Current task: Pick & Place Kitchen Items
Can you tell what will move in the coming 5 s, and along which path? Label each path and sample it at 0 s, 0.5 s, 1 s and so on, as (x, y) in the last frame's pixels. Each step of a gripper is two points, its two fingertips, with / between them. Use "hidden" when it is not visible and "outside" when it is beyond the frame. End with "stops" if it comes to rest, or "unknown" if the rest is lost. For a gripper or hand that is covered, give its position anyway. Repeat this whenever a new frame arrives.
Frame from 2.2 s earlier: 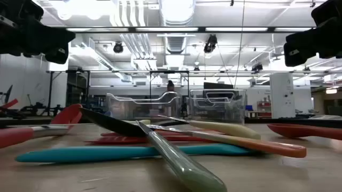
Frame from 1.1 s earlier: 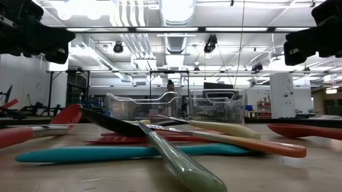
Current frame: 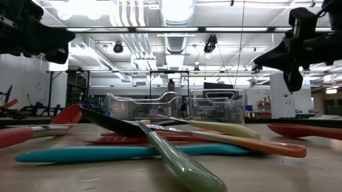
cream-handled knife: (215, 126) (215, 126) (215, 126) (215, 126) (215, 126) (215, 126) (218, 127) (223, 118) (220, 89) (214, 69) (220, 92)
robot's right gripper: (253, 63)/(253, 63) (240, 56)/(241, 60) (232, 62)/(236, 69) (225, 69)/(230, 78) (206, 90)/(215, 97) (198, 118)/(208, 122) (195, 131)/(204, 132) (202, 133)/(203, 133) (195, 86)/(197, 87) (201, 66)/(203, 67) (209, 94)/(212, 94)

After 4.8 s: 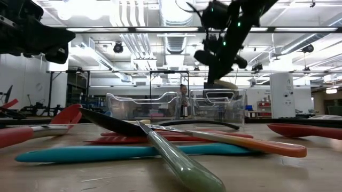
cream-handled knife: (220, 82) (220, 108) (220, 120) (219, 123) (221, 124) (221, 124) (220, 123) stops
robot's right gripper: (209, 84)/(211, 84) (212, 107)/(213, 107) (213, 113)/(215, 112) (202, 97)/(205, 97) (193, 75)/(199, 74) (205, 77)/(208, 79) (221, 105)/(222, 104) (219, 103)/(220, 103) (197, 65)/(200, 70) (189, 72)/(196, 86) (194, 133)/(200, 134)

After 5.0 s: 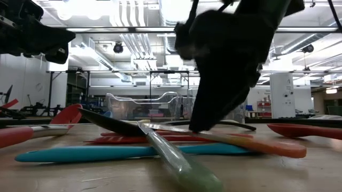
orange-handled knife: (232, 140) (233, 137) (226, 128) (216, 100) (209, 63) (209, 53) (212, 55) (216, 60) (217, 85) (218, 111) (219, 119)
teal silicone spatula: (140, 152) (143, 152) (149, 151) stops
robot's right gripper: (194, 133)/(200, 134) (195, 142)/(200, 140) (196, 136)/(196, 136) (199, 99)/(200, 100) (197, 64)/(198, 64) (197, 53)/(198, 54) (205, 54)/(206, 54) (209, 62)/(210, 62) (208, 86)/(210, 86) (211, 103)/(213, 102) (211, 107)/(213, 106)

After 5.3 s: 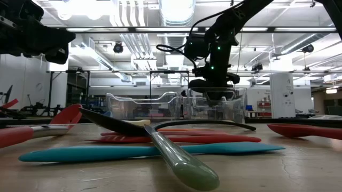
green-handled knife: (178, 158) (178, 158) (178, 158) (178, 158) (178, 158) (178, 158) (180, 159) (186, 156) (200, 142) (201, 108) (198, 68)
black serving spoon: (153, 126) (153, 126) (153, 126) (153, 126) (153, 126) (153, 126) (153, 126) (153, 126) (162, 125) (166, 124) (166, 124)
robot's right gripper: (210, 107)/(214, 105) (195, 88)/(200, 86) (180, 72)/(187, 74) (167, 70)/(177, 79) (136, 90)/(157, 108) (155, 107)/(175, 120) (151, 130)/(175, 138) (151, 149)/(172, 154) (166, 149)/(169, 150) (178, 115)/(181, 116) (183, 74)/(185, 75)

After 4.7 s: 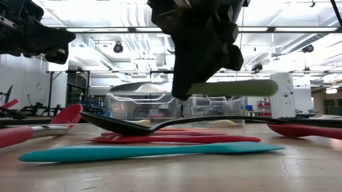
green-handled knife: (199, 89) (198, 54) (199, 42) (208, 46) (214, 59) (215, 82) (216, 105) (217, 118) (218, 120) stops
robot's right gripper: (178, 97)/(181, 99) (186, 62)/(188, 63) (190, 49)/(192, 50) (203, 52)/(204, 52) (208, 59)/(210, 59) (205, 83)/(207, 83) (210, 103)/(211, 103) (214, 109)/(216, 108) (211, 106)/(215, 105) (196, 91)/(201, 91) (154, 59)/(155, 62)

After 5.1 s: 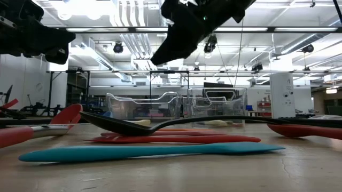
pale yellow-handled knife: (92, 124) (92, 124) (92, 124) (92, 124) (102, 125) (104, 114) (108, 85) (127, 83) (161, 65) (194, 54) (207, 68)
robot's right gripper: (151, 63)/(153, 65) (132, 85)/(133, 86) (128, 110)/(126, 108) (130, 128)/(127, 124) (133, 133)/(132, 131) (132, 121)/(131, 120) (133, 94)/(134, 94) (148, 95)/(149, 95) (169, 70)/(170, 69) (197, 51)/(200, 50) (221, 85)/(224, 84)

